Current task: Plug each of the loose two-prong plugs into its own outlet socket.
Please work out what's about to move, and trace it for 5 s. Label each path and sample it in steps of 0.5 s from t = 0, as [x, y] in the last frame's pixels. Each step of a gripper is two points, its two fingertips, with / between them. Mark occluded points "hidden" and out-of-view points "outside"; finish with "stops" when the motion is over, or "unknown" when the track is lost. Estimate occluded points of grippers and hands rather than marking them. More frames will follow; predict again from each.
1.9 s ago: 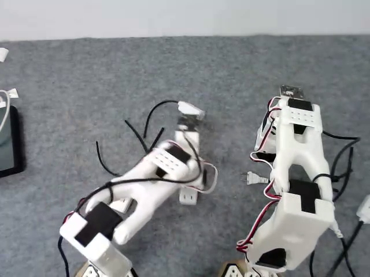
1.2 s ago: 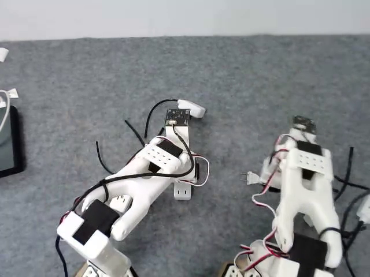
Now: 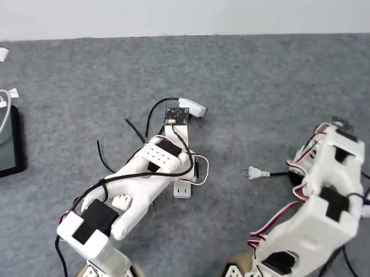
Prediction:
white two-prong plug with black cord: [258, 173] [257, 161] [257, 159] [257, 159] [257, 159] [257, 159] [254, 160] [250, 159] [243, 165] [240, 169] [239, 168]
left gripper: [173, 178]/[193, 178] [173, 178]/[193, 178] [173, 178]/[193, 179] [174, 178]/[193, 179] [174, 178]/[197, 179] [175, 178]/[201, 178] stops
right gripper: [292, 181]/[307, 188] [300, 156]/[312, 167] [288, 151]/[297, 165] [273, 152]/[281, 166] [267, 152]/[276, 166] [261, 151]/[271, 165] [258, 152]/[266, 164] [252, 151]/[260, 158] [237, 156]/[249, 155] [232, 161]/[245, 157] [232, 160]/[244, 157]

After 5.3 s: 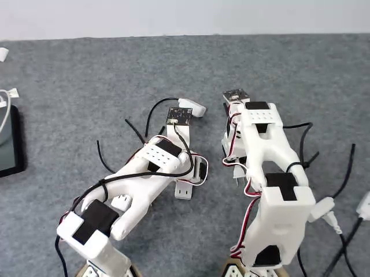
white outlet socket with short black cord: [184, 185] [187, 188] [193, 183] [197, 183] stops
white two-prong plug with black cord: [239, 168] [242, 167] [243, 169] [243, 169] [239, 164] [227, 158] [211, 158] [201, 162] [198, 171] [201, 168] [201, 170]
left gripper: [175, 178]/[202, 178] [179, 181]/[199, 184] [184, 178]/[204, 178] [187, 177]/[211, 175] [184, 174]/[215, 171] [173, 168]/[203, 169] [157, 168]/[179, 173] [149, 170]/[164, 179] [151, 175]/[162, 188] [150, 175]/[161, 187] [131, 167]/[143, 171]
right gripper: [232, 160]/[244, 158] [236, 160]/[247, 158] [236, 161]/[247, 159] [236, 161]/[247, 159] [233, 156]/[244, 155] [222, 151]/[232, 149] [205, 155]/[215, 152] [194, 160]/[204, 156] [190, 167]/[201, 163] [194, 164]/[205, 160] [194, 167]/[206, 163]

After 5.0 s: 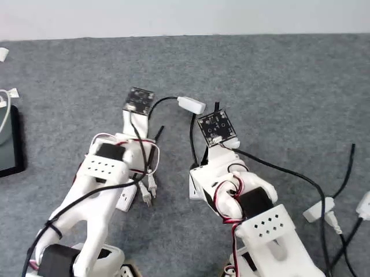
white outlet socket with short black cord: [198, 185] [198, 185] [198, 185] [198, 185] [198, 186] [197, 186] [201, 184] [223, 172] hidden hidden hidden
white two-prong plug with black cord: [201, 170] [201, 172] [202, 172] [202, 176] [202, 179] [201, 180] [206, 176] [251, 164] [330, 169] hidden hidden
left gripper: [131, 167]/[143, 171] [128, 164]/[141, 168] [128, 164]/[141, 168] [128, 164]/[141, 168] [128, 164]/[141, 168] [121, 159]/[133, 160] [111, 150]/[123, 149] [108, 148]/[121, 146] [100, 154]/[112, 151] [97, 158]/[109, 154] [84, 159]/[96, 155]
right gripper: [194, 167]/[206, 163] [194, 168]/[206, 164] [195, 167]/[208, 164] [196, 171]/[208, 168] [196, 175]/[208, 171] [196, 176]/[207, 172] [201, 171]/[212, 168] [246, 160]/[257, 160] [322, 167]/[333, 172] [339, 164]/[348, 173] [288, 142]/[300, 143]

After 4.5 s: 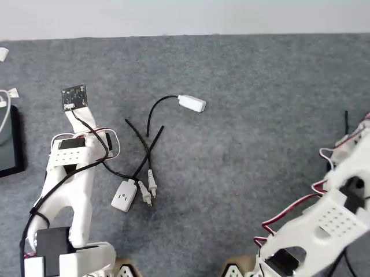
white outlet socket with curved black cord: [191, 103] [191, 103] [191, 103] [189, 103] [187, 102] [185, 101] [182, 99] [181, 97] [180, 97] stops
left gripper: [97, 158]/[109, 154] [84, 159]/[96, 155] [71, 161]/[83, 156] [70, 160]/[82, 156] [71, 159]/[83, 154] stops
right gripper: [339, 164]/[348, 173] [288, 142]/[300, 143] [237, 119]/[251, 113] [215, 115]/[227, 104] [201, 115]/[209, 100] [189, 115]/[194, 96] [187, 113]/[191, 95] [184, 109]/[188, 91] [183, 108]/[186, 90] [183, 110]/[186, 91] [186, 105]/[193, 88]

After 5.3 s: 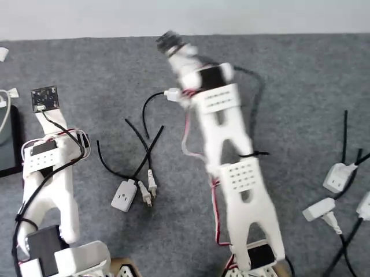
white outlet socket with curved black cord: [177, 95] [177, 95] [177, 95] [177, 95] [176, 94] [170, 91] [172, 98] [179, 126] [183, 177] [183, 168] [185, 161]
left gripper: [73, 158]/[85, 154] [92, 147]/[104, 146] [111, 137]/[124, 138] [131, 126]/[143, 130] [134, 118]/[146, 120] [139, 114]/[143, 115] [142, 115]/[147, 116] [154, 128]/[158, 129] [159, 174]/[164, 176] [154, 177]/[159, 178] [153, 177]/[159, 178]
right gripper: [190, 100]/[199, 85] [209, 118]/[220, 107] [228, 135]/[240, 129] [247, 152]/[261, 150] [246, 155]/[260, 153] [246, 154]/[260, 153] [246, 153]/[260, 151] stops

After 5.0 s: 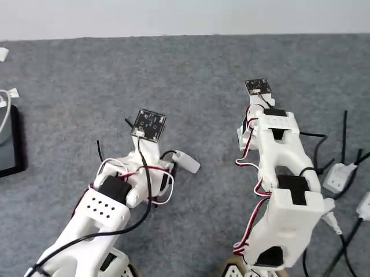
white outlet socket with curved black cord: [185, 161] [176, 164] [176, 164] [176, 164] [174, 163] [175, 164] [187, 170] [191, 174] [194, 175] [187, 176] [173, 176]
white two-prong plug with black cord: [151, 181] [151, 181] [151, 181] [151, 181] [151, 181] [159, 180] stops
left gripper: [153, 177]/[159, 178] [166, 141]/[193, 149] [161, 161]/[186, 172] [162, 162]/[179, 176] [163, 161]/[175, 175] [168, 164]/[183, 167] [180, 173]/[201, 172] [187, 169]/[222, 164] [188, 175]/[217, 178] [181, 179]/[202, 188] [170, 177]/[191, 185]

